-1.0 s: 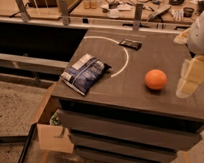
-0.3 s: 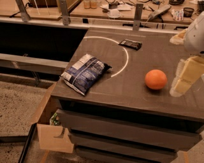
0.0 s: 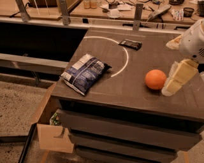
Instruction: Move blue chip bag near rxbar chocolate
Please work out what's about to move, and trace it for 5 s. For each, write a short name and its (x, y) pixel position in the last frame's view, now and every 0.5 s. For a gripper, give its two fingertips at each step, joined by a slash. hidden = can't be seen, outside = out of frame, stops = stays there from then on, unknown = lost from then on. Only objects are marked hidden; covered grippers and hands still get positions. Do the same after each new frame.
blue chip bag: (85, 74) (85, 74) (85, 74) (85, 74) (85, 74) (85, 74) (85, 74) (85, 74) (84, 73) (89, 70) (95, 68)
robot gripper with yellow fingers: (165, 93)/(168, 45) (152, 93)/(161, 53) (145, 90)/(155, 50) (135, 86)/(150, 50) (126, 82)/(143, 48) (117, 78)/(134, 47) (109, 78)/(125, 48) (104, 74)/(116, 52) (101, 68)/(106, 58) (107, 64)/(111, 57) (114, 61)/(116, 57)

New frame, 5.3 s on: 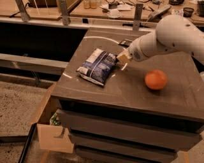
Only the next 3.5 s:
blue chip bag: (98, 67) (110, 60) (119, 55) (121, 52) (121, 52) (121, 53) stops
robot gripper with yellow fingers: (118, 58)/(119, 56) (129, 56)/(130, 55) (137, 52)/(138, 50) (140, 48)/(140, 46) (141, 48)/(141, 46) (139, 52)/(144, 46) (140, 55)/(157, 41) (144, 56)/(166, 37)

